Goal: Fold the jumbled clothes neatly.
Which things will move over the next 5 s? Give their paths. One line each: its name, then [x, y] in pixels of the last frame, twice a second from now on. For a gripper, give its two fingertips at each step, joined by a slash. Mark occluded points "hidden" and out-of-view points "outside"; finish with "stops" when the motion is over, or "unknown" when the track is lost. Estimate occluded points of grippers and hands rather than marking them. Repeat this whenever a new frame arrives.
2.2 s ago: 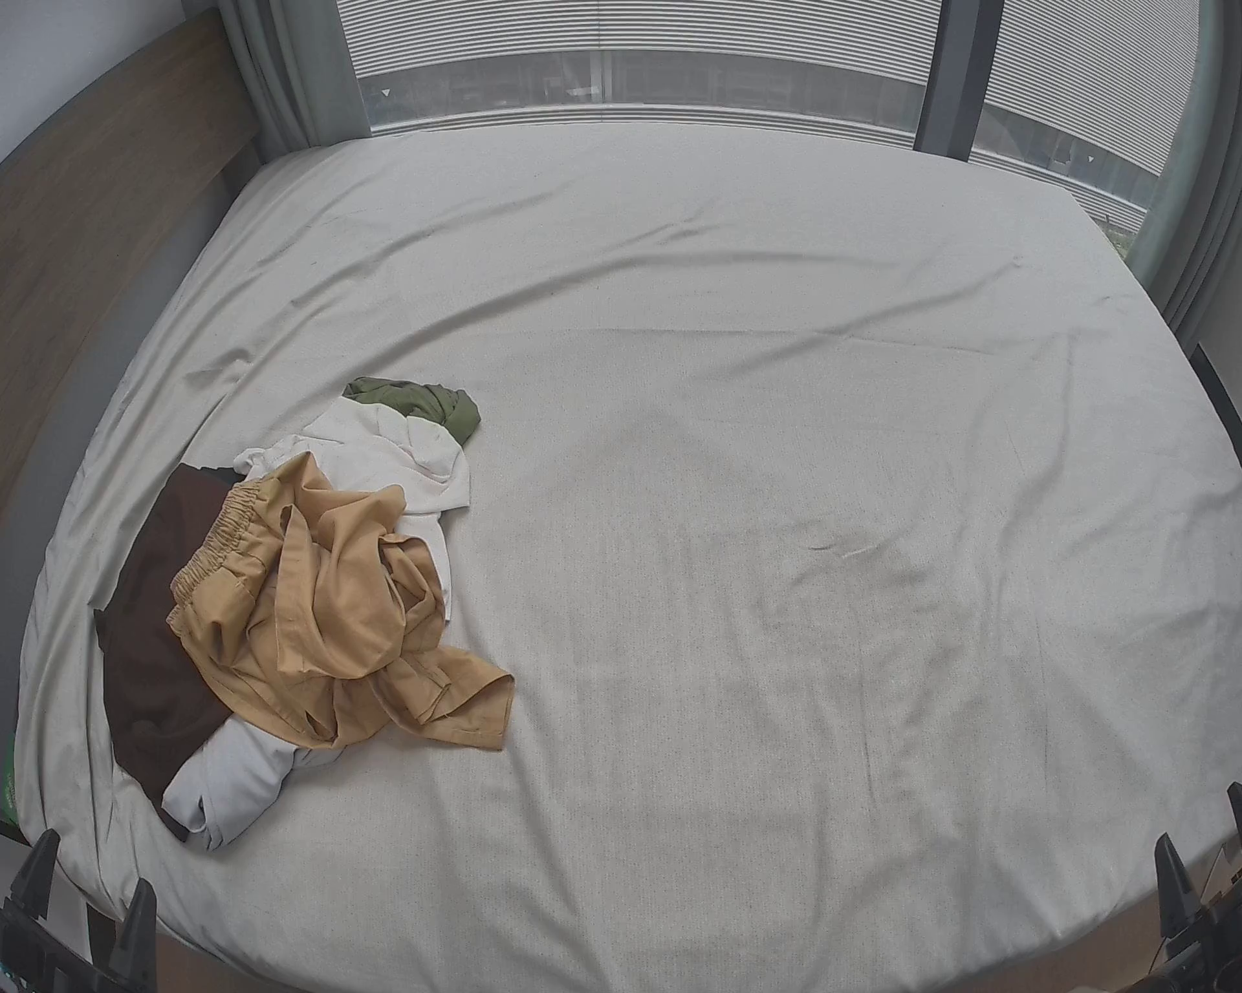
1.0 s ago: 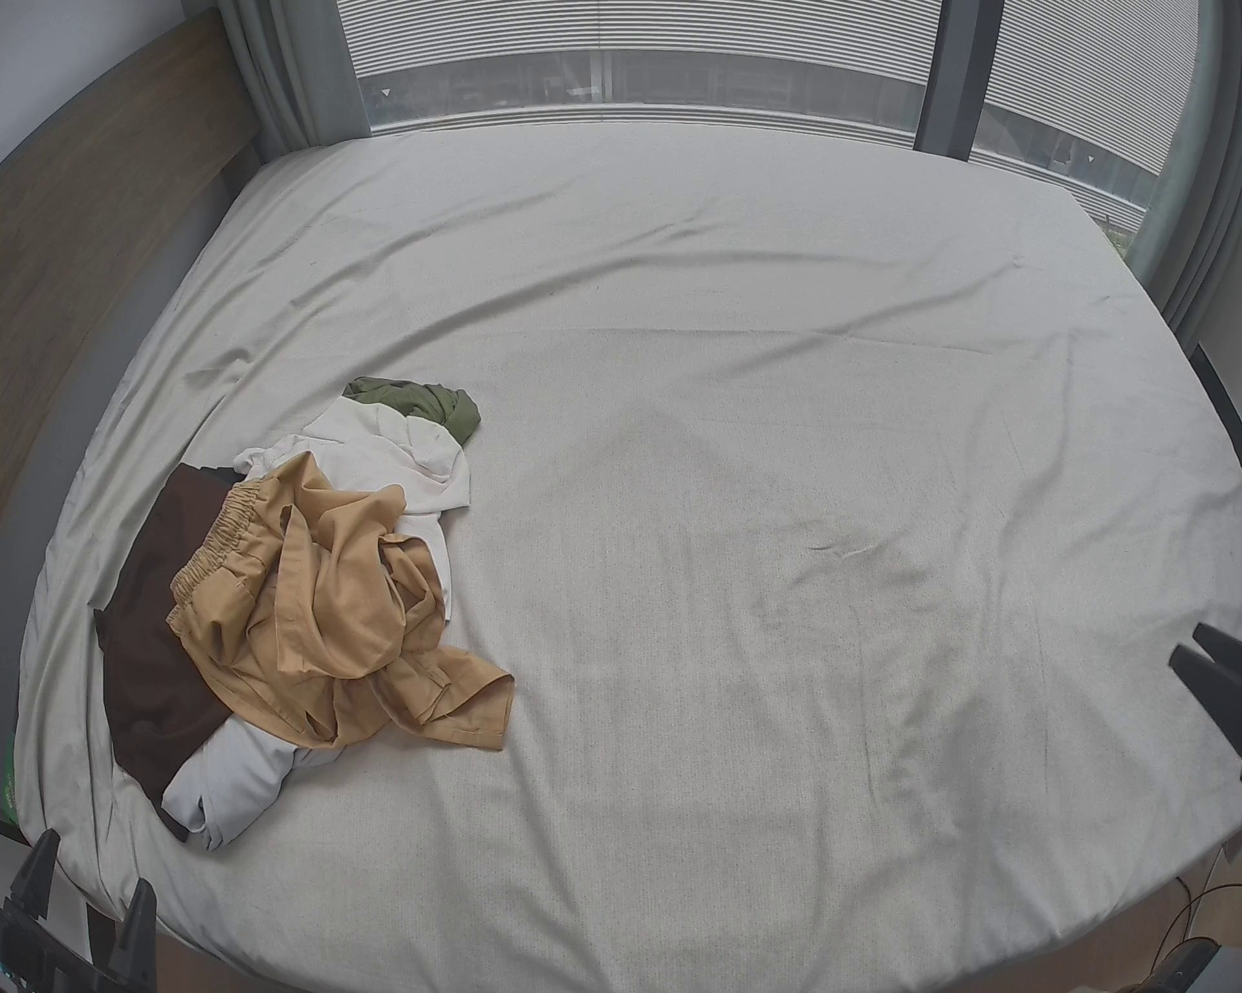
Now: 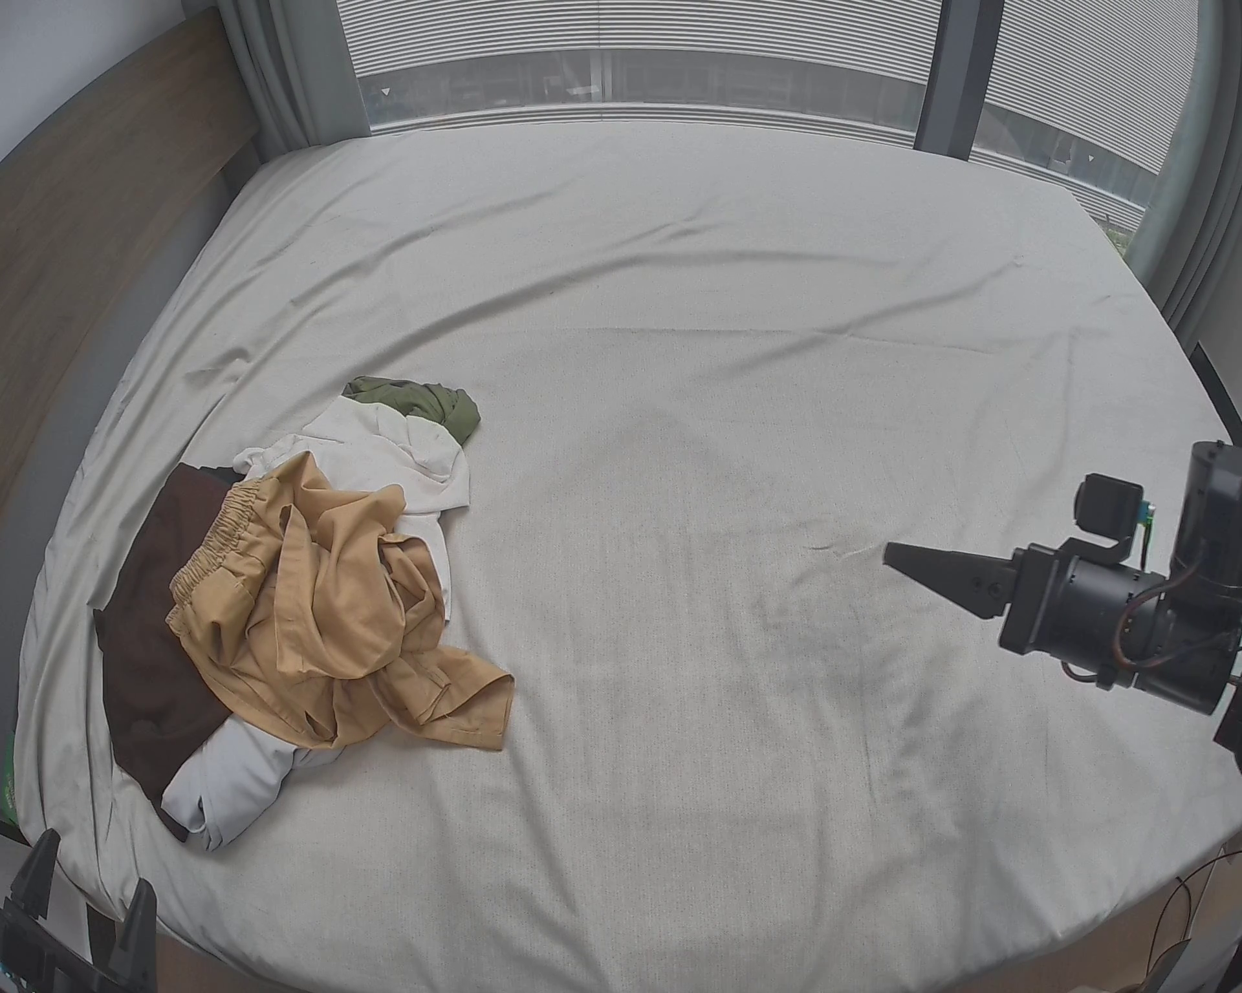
tan drawstring shorts: [328, 617] [328, 617] [328, 617] [328, 617] [328, 617] [328, 617] [328, 617] [328, 617] [333, 621] [350, 630] [374, 634]
robot's right gripper: [879, 542]/[943, 549] [721, 580]/[805, 576] [604, 657]/[698, 642] [526, 699]/[622, 679] [485, 723]/[579, 706] [457, 725]/[549, 712] [433, 716]/[524, 709] [458, 716]/[468, 715] [481, 727]/[486, 727] [538, 747]/[544, 746] [603, 737]/[608, 736]

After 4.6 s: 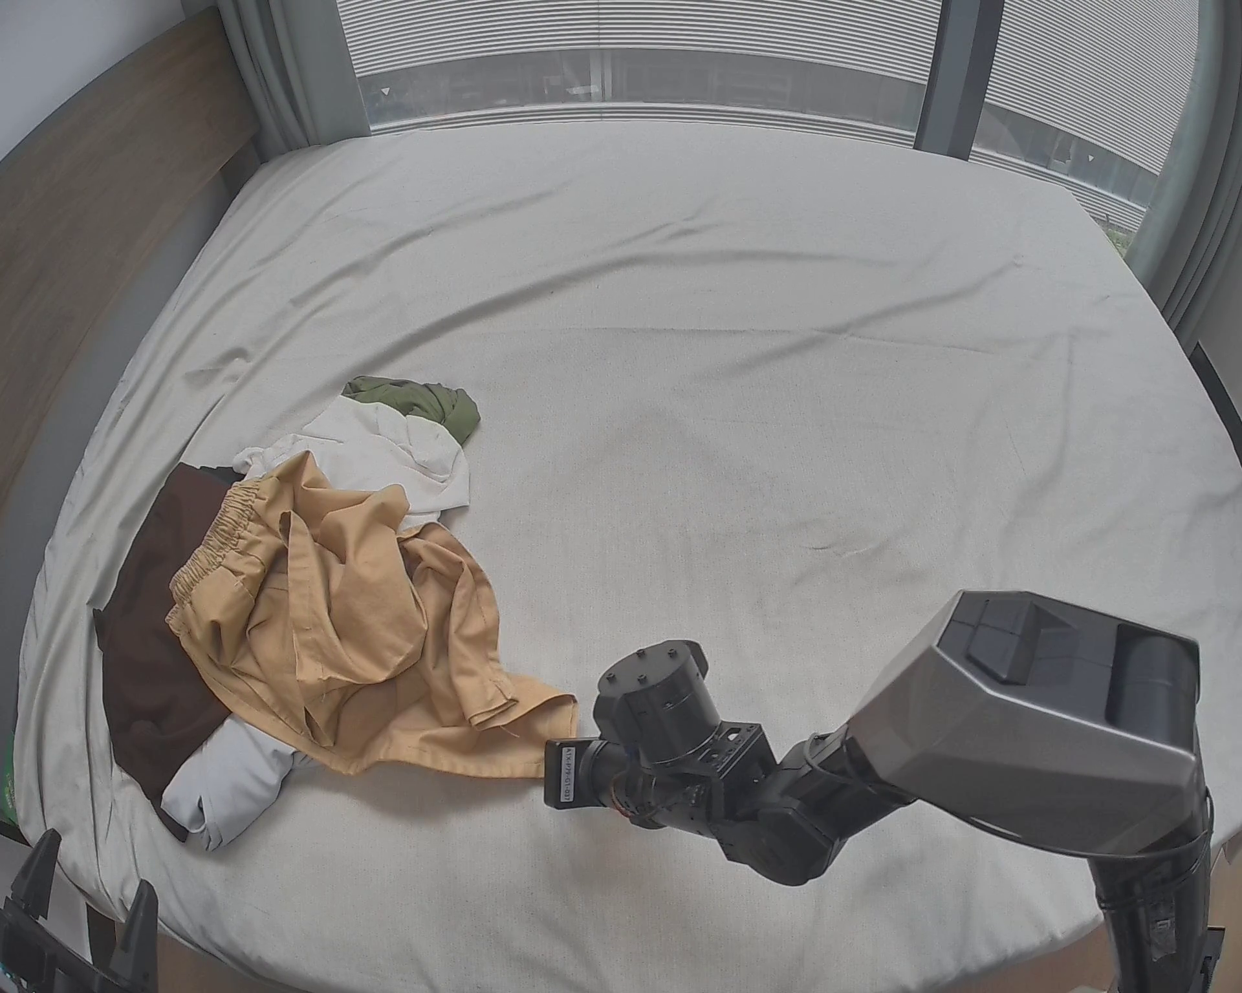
tan drawstring shorts: [353, 632] [379, 635] [414, 643] [468, 664] [536, 692] [582, 710] [615, 723] [648, 737] [652, 739] stops
robot's right gripper: [553, 743]/[559, 743] [614, 736]/[620, 736] [676, 735]/[682, 734] [747, 740]/[752, 740] [831, 748]/[836, 747] [880, 753]/[885, 753] [921, 775]/[925, 775] [944, 800]/[948, 800] [951, 807]/[956, 806] [922, 798]/[990, 790] [917, 728]/[985, 709]

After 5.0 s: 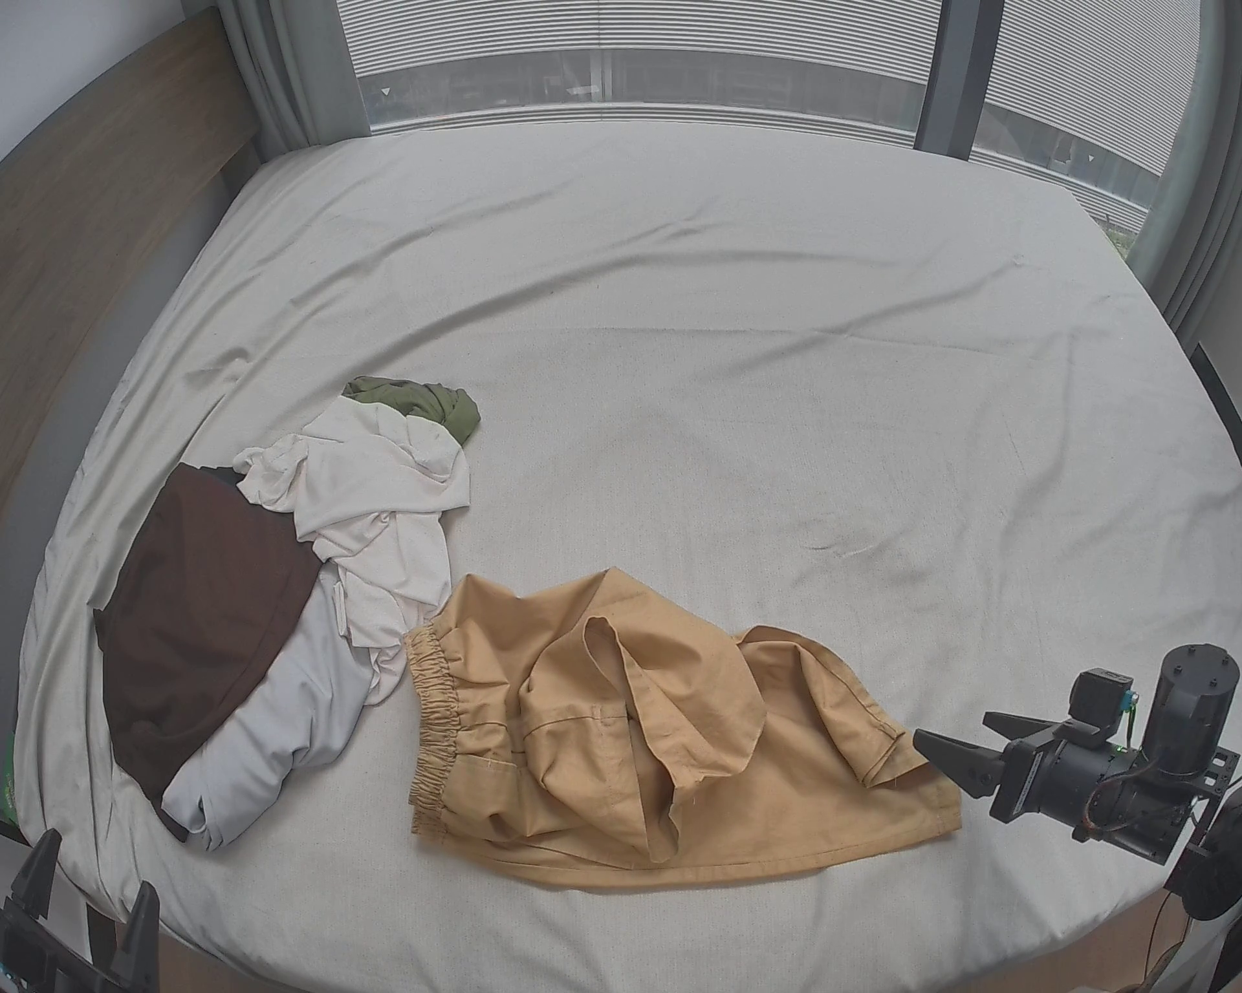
robot's left gripper: [57, 831]/[146, 884] [57, 831]/[146, 883] [57, 831]/[145, 883] outside/[56, 828] [89, 614]/[116, 642] [251, 611]/[305, 614] [315, 642]/[376, 646] [385, 700]/[449, 712] [404, 703]/[468, 714] [440, 705]/[498, 704] [466, 718]/[523, 718]
robot's right gripper: [917, 728]/[985, 709] [793, 731]/[868, 686] [644, 764]/[733, 709] [602, 790]/[690, 734] [610, 761]/[697, 712] [678, 698]/[749, 654] [740, 672]/[799, 636] [747, 657]/[805, 622] [750, 643]/[808, 609] stops

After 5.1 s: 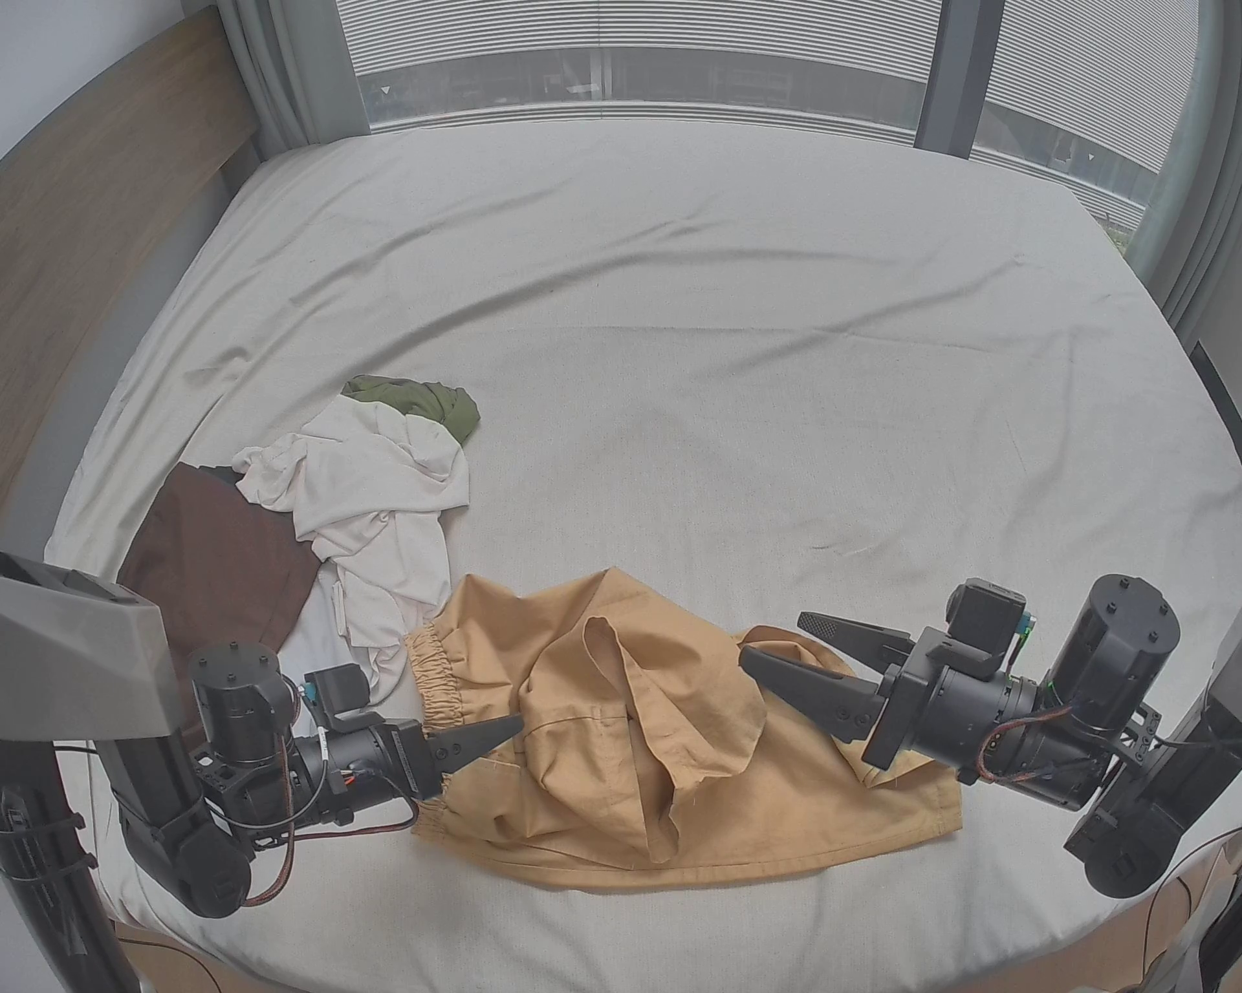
robot's left gripper: [475, 721]/[512, 722] [479, 701]/[483, 701] [464, 662]/[467, 662] [461, 658]/[464, 658] [462, 657]/[465, 657] [461, 657]/[465, 657] [461, 656]/[464, 656] [461, 656]/[464, 656] [463, 662]/[466, 662] stops
robot's right gripper: [748, 647]/[805, 612] [713, 690]/[775, 646] [612, 765]/[683, 716] [569, 757]/[644, 718] [569, 725]/[644, 696] [571, 717]/[645, 691] [600, 700]/[603, 699] [656, 697]/[659, 696] [726, 699]/[729, 697] [652, 715]/[705, 690] [587, 718]/[648, 687]

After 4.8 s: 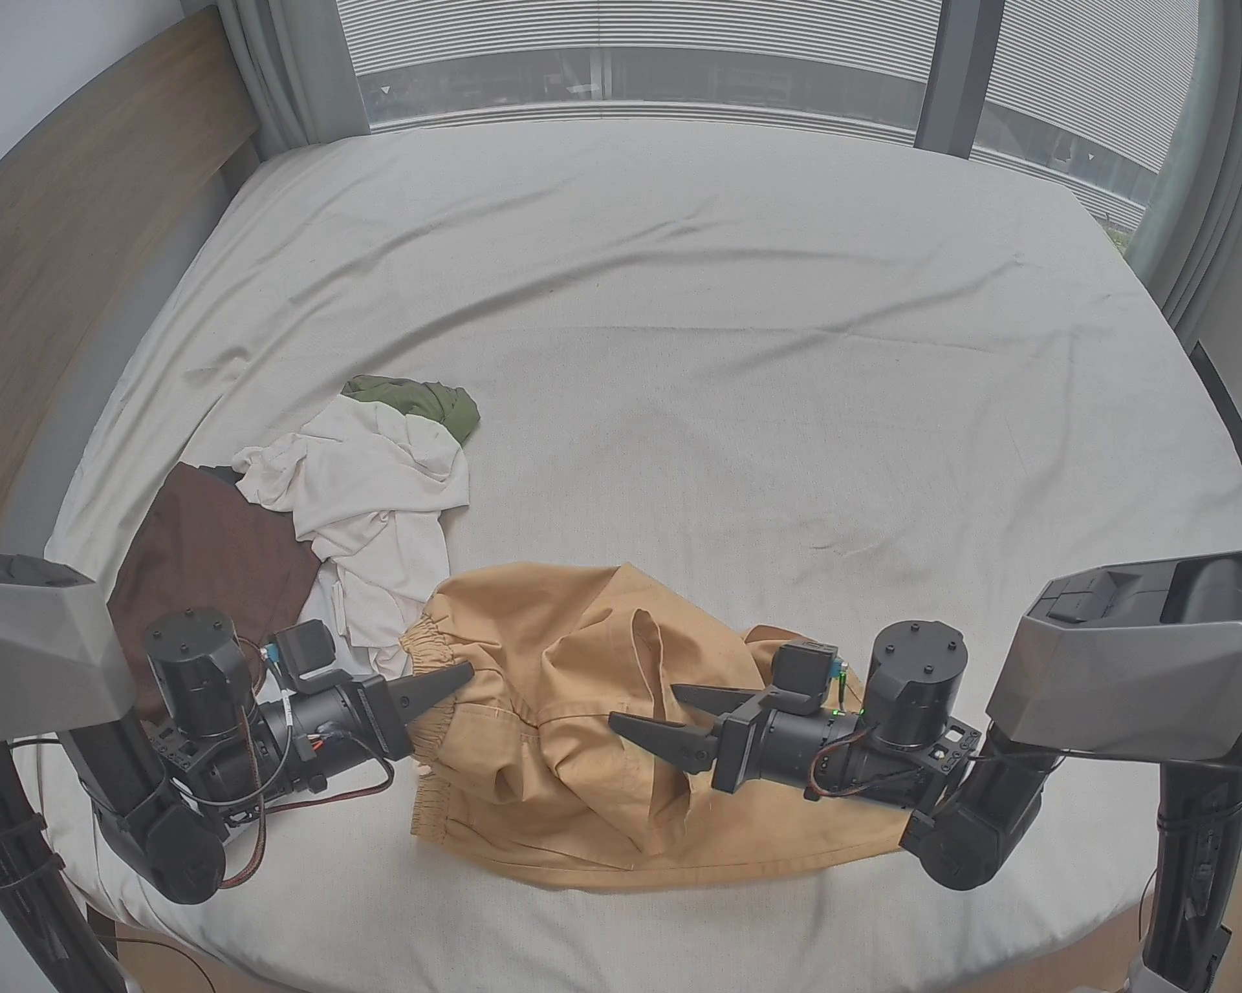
tan drawstring shorts: [658, 737] [658, 737] [658, 737] [658, 737] [658, 735] [659, 730] [661, 722] [665, 713] [670, 704] [672, 699] [676, 687]
robot's left gripper: [465, 668]/[469, 668] [465, 666]/[468, 666] [463, 664]/[467, 664] [464, 664]/[467, 664] [464, 662]/[467, 662] [460, 647]/[463, 647] [449, 611]/[452, 611] [445, 596]/[447, 596] [443, 597]/[446, 598] [433, 589]/[436, 589] [421, 570]/[423, 569]
robot's right gripper: [607, 713]/[667, 683] [577, 722]/[640, 689] [553, 735]/[618, 702] [558, 719]/[590, 704] [586, 707]/[589, 706] [675, 670]/[677, 669] [777, 594]/[779, 593] [834, 555]/[836, 554] [852, 526]/[854, 525] [873, 525]/[875, 525] [912, 504]/[914, 504]

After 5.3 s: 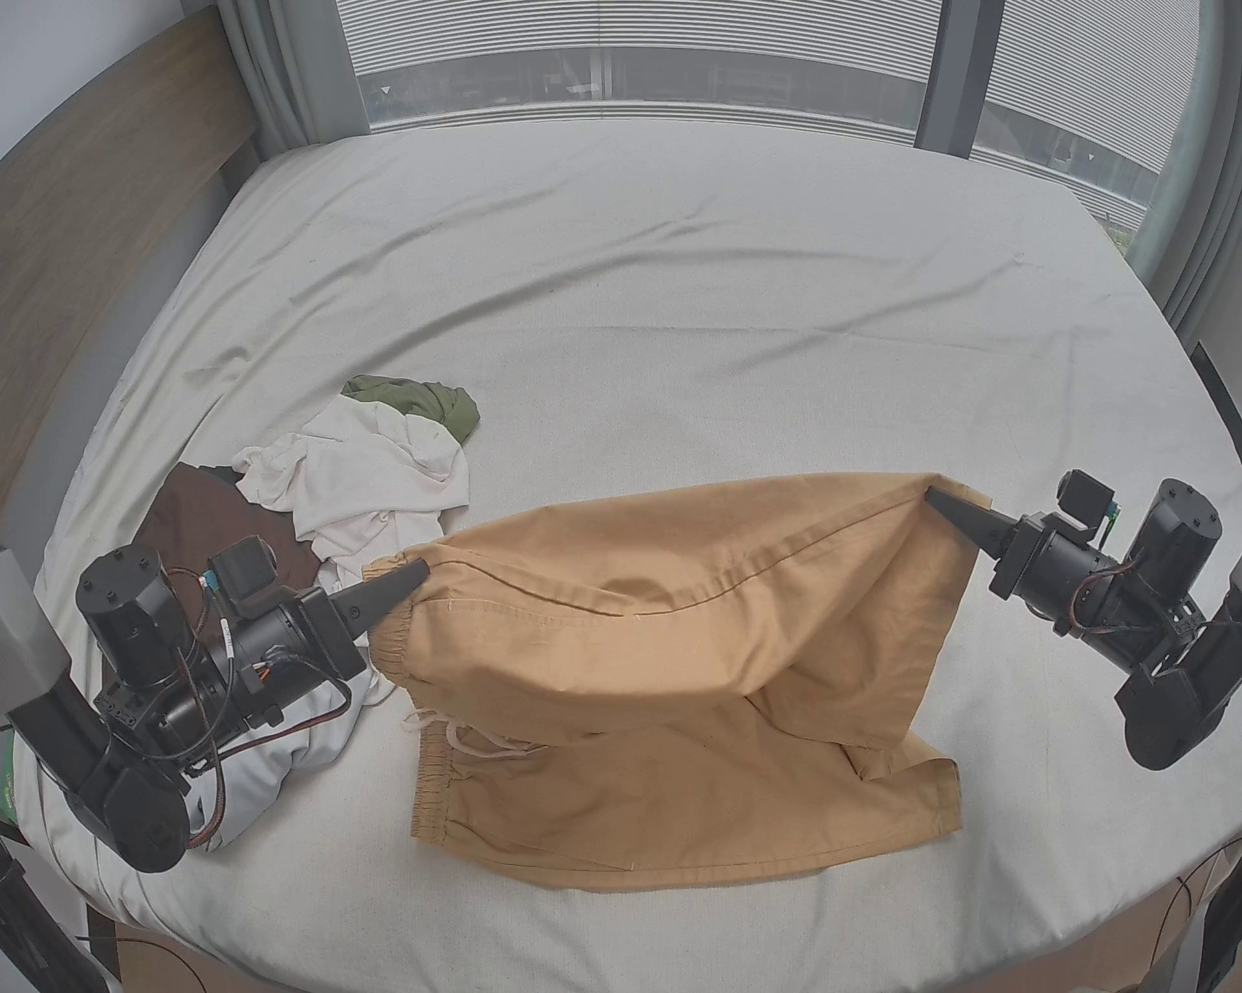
tan drawstring shorts: [681, 679] [684, 676] [686, 670] [687, 664] [690, 658] [687, 653] [685, 648] [685, 642] [683, 639] [678, 641] [673, 644]
robot's left gripper: [419, 566]/[421, 565] [412, 561]/[415, 561] [408, 556]/[411, 556] [392, 530]/[395, 529] [390, 522]/[393, 521] [386, 493]/[389, 491] [394, 464]/[397, 463] [407, 460]/[410, 458] [410, 452]/[413, 450] [415, 459]/[418, 457] [414, 463]/[425, 455]
robot's right gripper: [937, 484]/[939, 484] [953, 479]/[955, 479] [973, 471]/[975, 471] [990, 460]/[991, 460] [999, 449]/[999, 449] [998, 450]/[999, 450] [972, 437]/[974, 437] [944, 421]/[946, 421] [922, 413]/[923, 414] [912, 414]/[913, 414] [903, 411]/[921, 415]

